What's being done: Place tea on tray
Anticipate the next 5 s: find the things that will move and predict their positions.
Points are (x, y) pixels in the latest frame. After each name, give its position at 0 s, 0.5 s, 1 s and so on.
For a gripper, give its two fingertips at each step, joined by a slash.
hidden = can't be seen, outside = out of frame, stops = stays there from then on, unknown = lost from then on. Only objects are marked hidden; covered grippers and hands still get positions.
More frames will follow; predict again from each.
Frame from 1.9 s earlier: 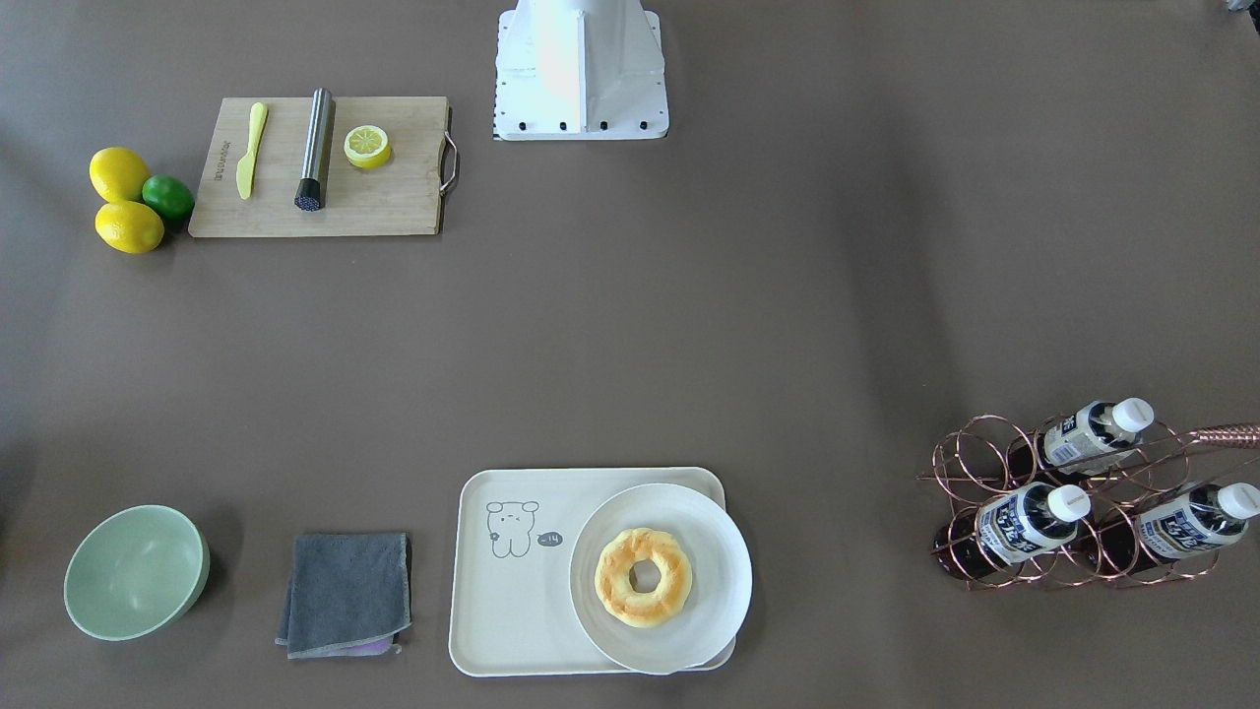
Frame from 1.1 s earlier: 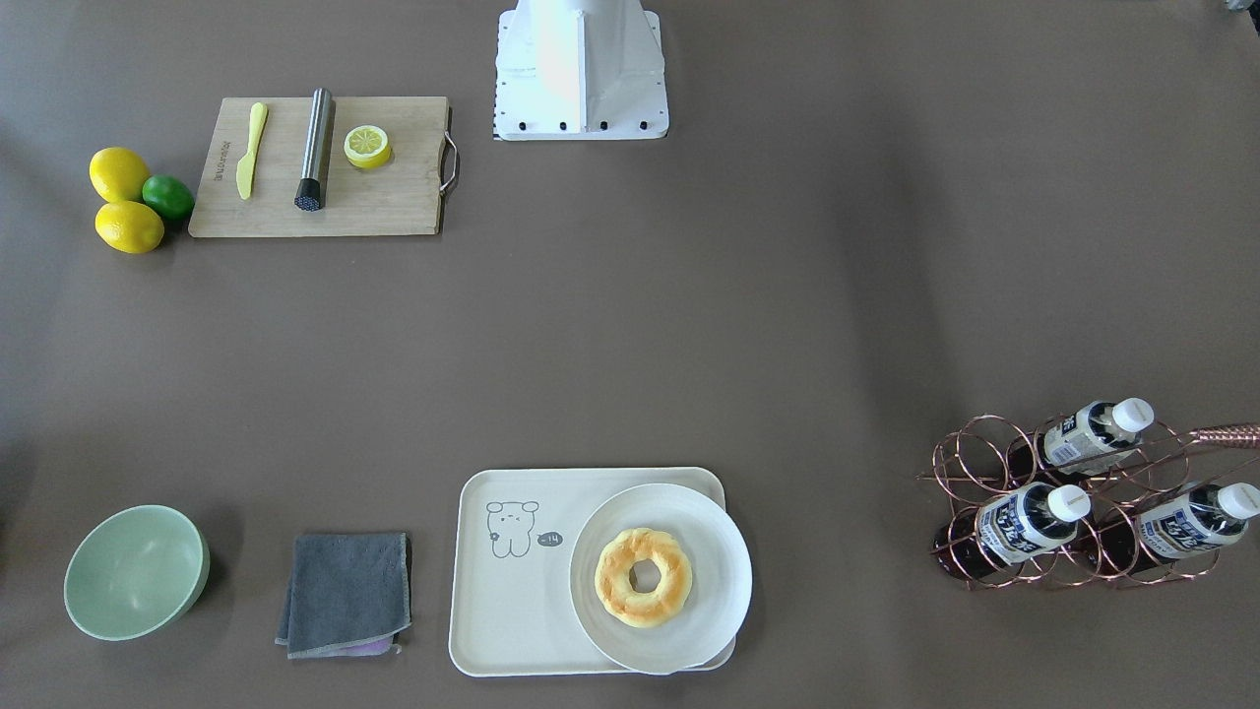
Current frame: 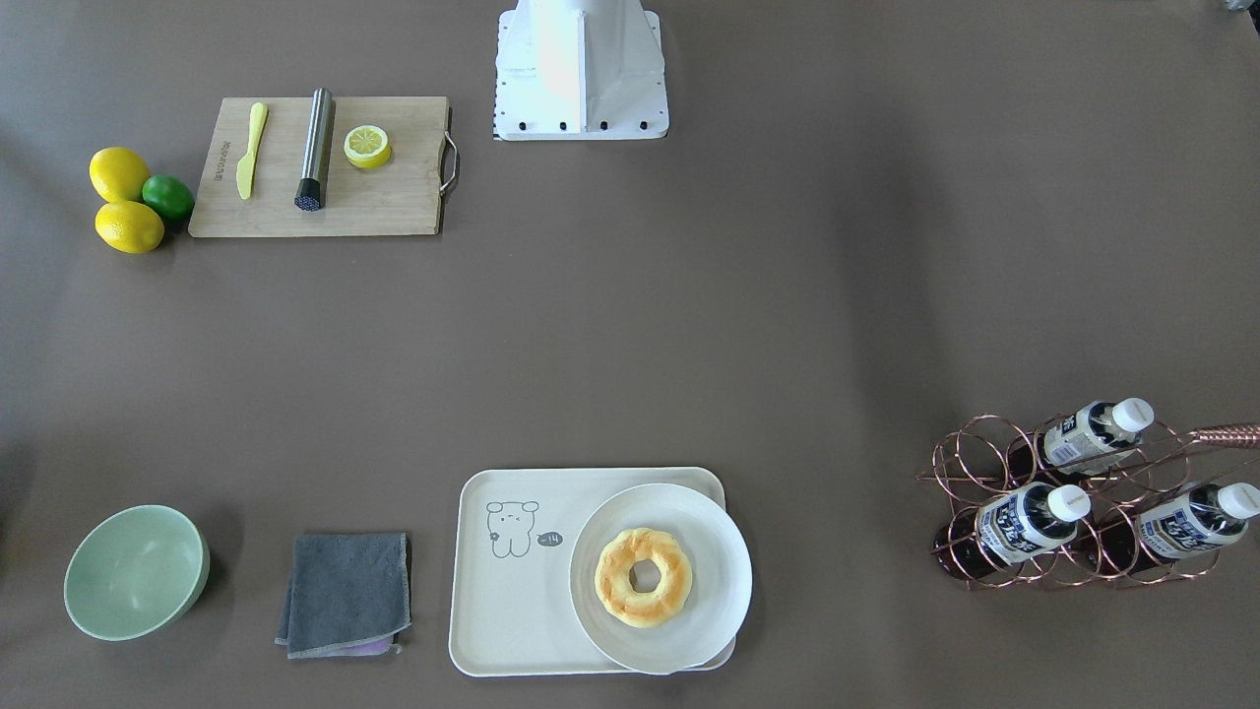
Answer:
robot's left gripper: outside outside outside outside/(1193, 333) (1232, 364)/(1144, 360) (1160, 390)/(1083, 383) (1143, 404)/(1076, 396) (1169, 419)/(1100, 412) (1175, 433)/(1110, 428) stops

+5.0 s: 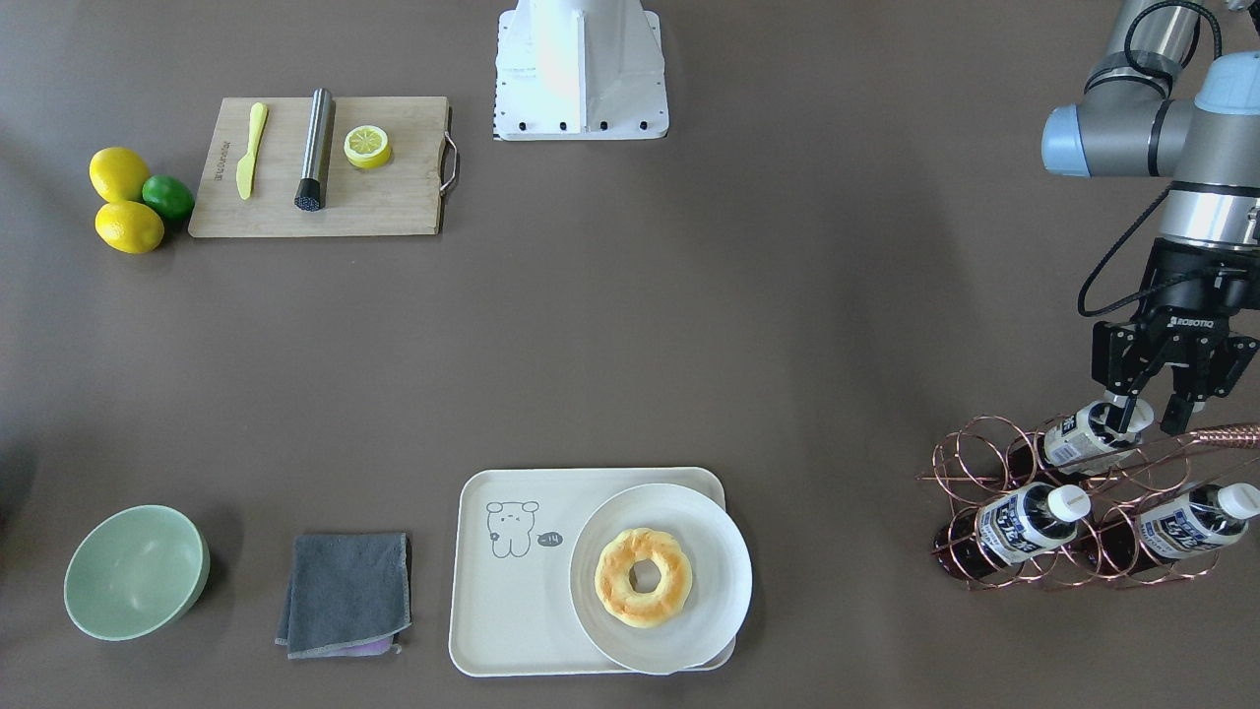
tea bottle with white cap: (1077, 439) (1093, 433) (1108, 426) (1118, 363) (1017, 324) (827, 310) (659, 299) (607, 299) (596, 299) stops
robot's left gripper: (1168, 432)/(1115, 428) (1157, 431)/(1127, 428) (1188, 407)/(1155, 403) outside (1166, 271)/(1130, 261) (879, 277)/(844, 269) (684, 267)/(651, 262) (618, 267)/(587, 263) (598, 250)/(569, 247) (615, 247)/(557, 240) (655, 221)/(568, 207)
robot's right gripper: outside outside outside outside outside (67, 326)/outside (317, 334)/(228, 369) (376, 325)/(289, 360) (381, 323)/(295, 357) (382, 323)/(295, 358) (399, 318)/(313, 353)

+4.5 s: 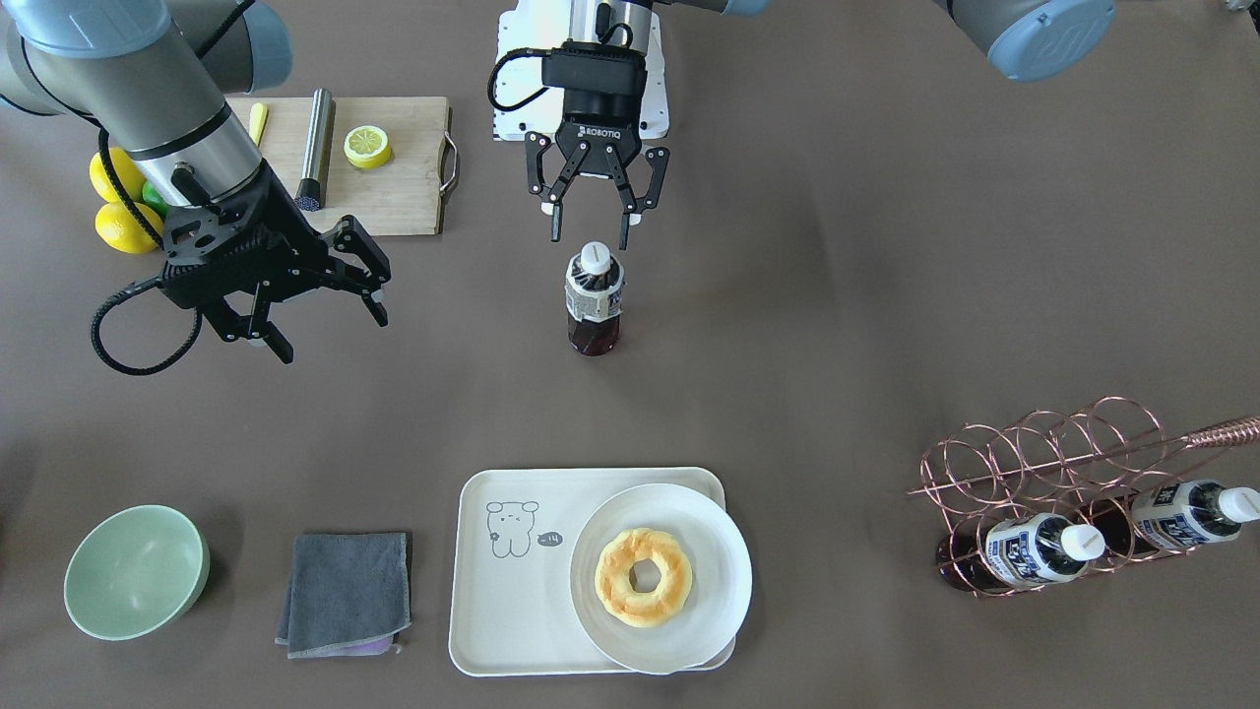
robot's left gripper: (616, 247)/(556, 239) (657, 221)/(570, 207) (777, 221)/(688, 202) (982, 252)/(895, 244) (1258, 248)/(1164, 233) outside/(1246, 231) stops
robot's right gripper: (382, 323)/(295, 358) (401, 317)/(314, 352) (502, 286)/(415, 321) (600, 236)/(515, 270) (643, 211)/(561, 238) (634, 237)/(555, 255) (626, 247)/(557, 262) (626, 247)/(558, 262) (622, 250)/(558, 264) (612, 258)/(575, 266) (605, 268)/(576, 274)

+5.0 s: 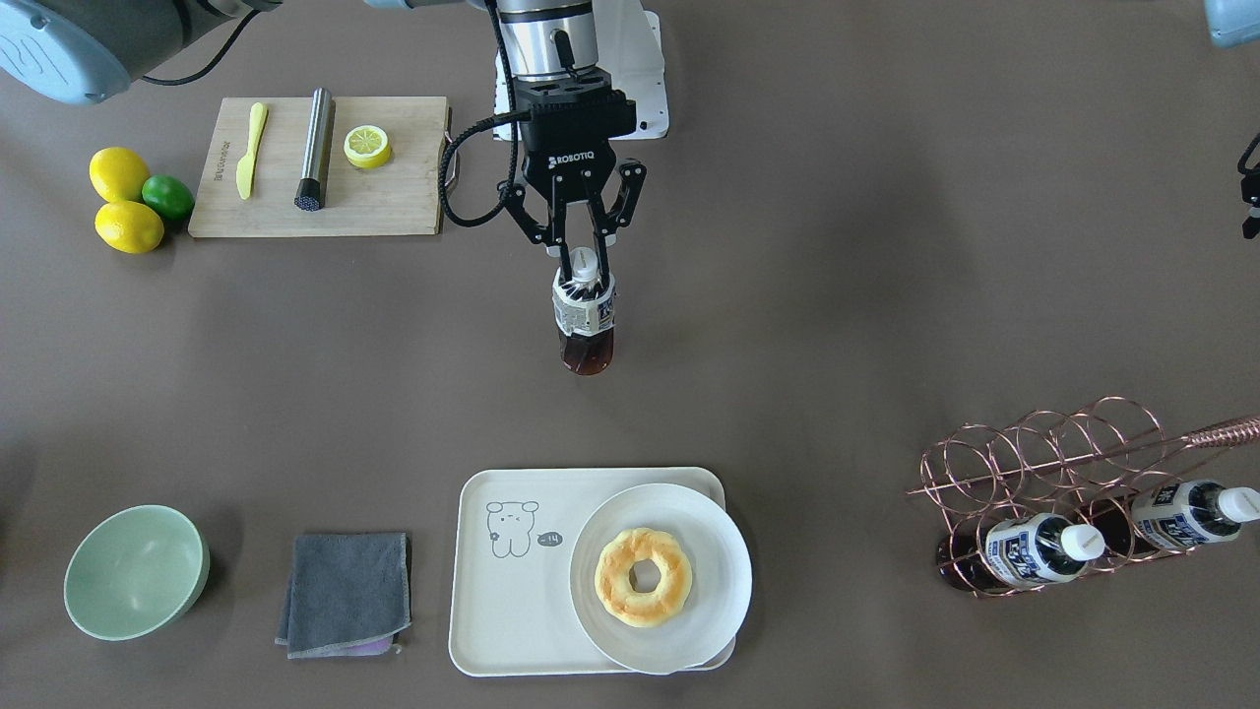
tea bottle with white cap: (585, 315) (552, 407) (519, 498) (503, 552) (500, 573) stops
robot's left gripper: outside/(1249, 230) outside/(1244, 226) outside outside outside outside outside outside outside stops
robot's right gripper: (603, 271)/(573, 277) (540, 351)/(505, 357) (511, 476)/(474, 483) (515, 558)/(478, 565) (510, 571)/(473, 577) (518, 573)/(459, 583) (489, 571)/(376, 591) (211, 524)/(91, 534) outside outside outside

